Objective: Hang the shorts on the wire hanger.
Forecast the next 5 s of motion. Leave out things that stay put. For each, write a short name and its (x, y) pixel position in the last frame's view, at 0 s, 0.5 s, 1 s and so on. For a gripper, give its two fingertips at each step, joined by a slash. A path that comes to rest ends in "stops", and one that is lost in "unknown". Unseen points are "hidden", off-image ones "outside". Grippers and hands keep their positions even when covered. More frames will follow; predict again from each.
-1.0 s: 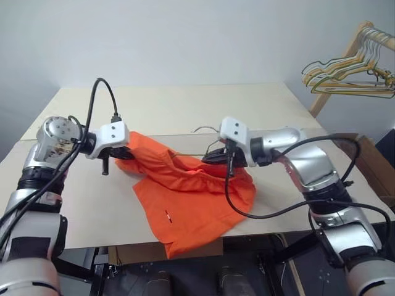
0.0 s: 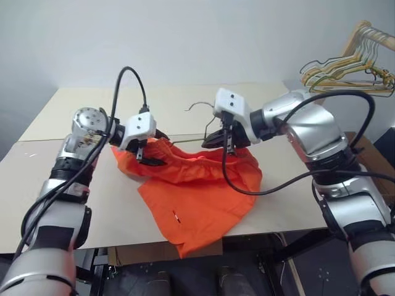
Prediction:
orange shorts: (192, 190) (191, 188) (190, 187) (189, 187) (190, 188) (194, 196) (253, 188) (306, 179) (336, 170) (342, 172) (341, 177)
green wire hanger: (204, 141) (202, 138) (202, 138) (202, 139) (207, 143) (221, 152) (309, 155) (368, 157) hidden hidden hidden
left gripper: (170, 140)/(167, 164) (169, 151)/(169, 159) (169, 152)/(169, 155) (170, 153)/(170, 156) (171, 149)/(172, 154) (177, 127)/(178, 147) (182, 92)/(194, 116) (191, 81)/(207, 104) (198, 79)/(214, 104) (193, 89)/(210, 114) (183, 103)/(200, 127)
right gripper: (202, 144)/(201, 147) (213, 129)/(209, 141) (231, 122)/(224, 142) (247, 147)/(241, 165) (229, 163)/(228, 168) (241, 179)/(239, 183) (302, 191)/(300, 194) (344, 197)/(343, 200) outside outside outside

